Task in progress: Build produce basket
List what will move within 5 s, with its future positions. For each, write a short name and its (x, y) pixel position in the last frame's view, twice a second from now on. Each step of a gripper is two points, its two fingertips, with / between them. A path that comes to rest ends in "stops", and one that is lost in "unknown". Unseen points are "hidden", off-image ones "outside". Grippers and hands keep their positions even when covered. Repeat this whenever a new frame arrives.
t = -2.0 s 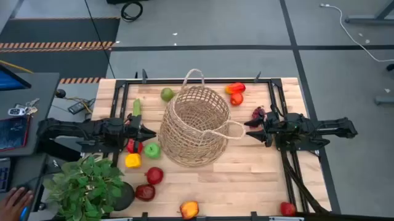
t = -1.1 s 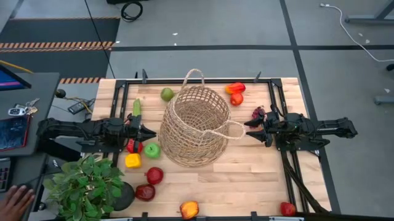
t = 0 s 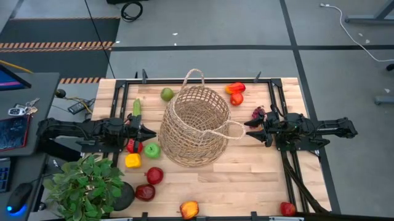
robot's left gripper: (157, 134)/(157, 136) (157, 134)/(157, 136) (157, 134)/(157, 136) (157, 134)/(157, 136) (157, 134)/(157, 136) (157, 130)/(157, 132) (154, 114)/(155, 115) (154, 116)/(155, 117) (155, 124)/(156, 125) (156, 131)/(156, 132) (155, 132)/(156, 134)

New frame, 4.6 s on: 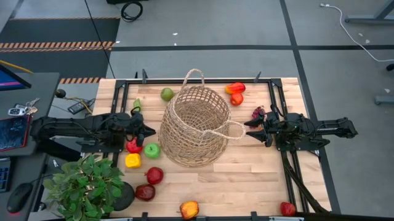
robot's left gripper: (156, 131)/(156, 133) (155, 134)/(155, 135) (154, 141)/(155, 143) (151, 143)/(152, 148) (151, 145)/(151, 150) (151, 145)/(152, 150) (151, 146)/(152, 150) (151, 146)/(152, 150) (152, 148)/(152, 148) stops

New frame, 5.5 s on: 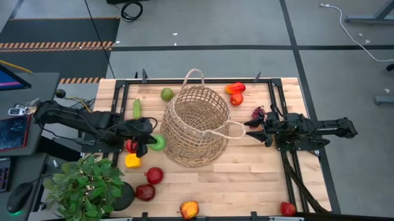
green apple: (157, 142) (160, 139) (164, 133) (169, 126) (171, 106) (171, 98) (176, 93) (177, 88) (176, 88) (178, 89) (186, 93)
robot's left gripper: (157, 142)/(157, 142) (159, 138)/(159, 139) (162, 131)/(162, 132) (165, 129)/(165, 129) (166, 113)/(166, 113) (167, 105)/(167, 105) (170, 99)/(170, 99) (173, 93)/(173, 94) (172, 88)/(173, 89) (172, 88)/(173, 89) (174, 85)/(174, 86)

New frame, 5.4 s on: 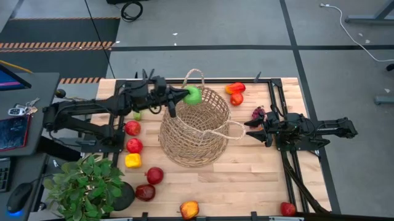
green apple: (192, 96) (198, 102) (204, 109) (207, 114) (201, 120) (201, 117) stops
robot's left gripper: (189, 91)/(190, 92) (208, 96)/(208, 97) (213, 104)/(213, 105) (210, 111)/(210, 112) (203, 118)/(204, 118) (204, 112)/(206, 118) (203, 105)/(204, 111) (177, 96)/(179, 100) (151, 95)/(155, 97) (139, 112)/(144, 115) (132, 118)/(143, 125)

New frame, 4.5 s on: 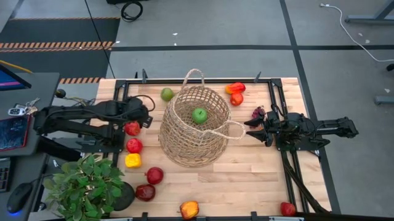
yellow bell pepper: (133, 160) (133, 160) (133, 160) (133, 160) (133, 160) (133, 160) (133, 160) (133, 160) (133, 160) (133, 164) (132, 169)
robot's left gripper: (139, 112)/(144, 115) (132, 118)/(143, 125) (130, 122)/(142, 129) (130, 123)/(141, 131) (129, 124)/(139, 132) (141, 123)/(149, 131) (135, 120)/(143, 128) (134, 117)/(143, 123) (135, 120)/(144, 126) (137, 121)/(147, 127) (138, 123)/(146, 131)

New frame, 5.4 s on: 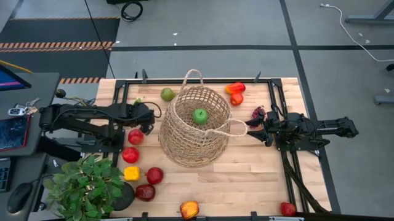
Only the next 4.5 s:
light green cucumber: (137, 109) (137, 109) (137, 109) (137, 109) (137, 109) (139, 103) (149, 90) (161, 93) (163, 103) (162, 107)
robot's left gripper: (137, 116)/(146, 122) (136, 109)/(145, 112) (133, 106)/(143, 109) (134, 110)/(143, 113) (136, 111)/(141, 113) (137, 106)/(142, 108) (148, 89)/(152, 91) (161, 91)/(163, 96) (164, 104)/(162, 109) (164, 106)/(161, 111)

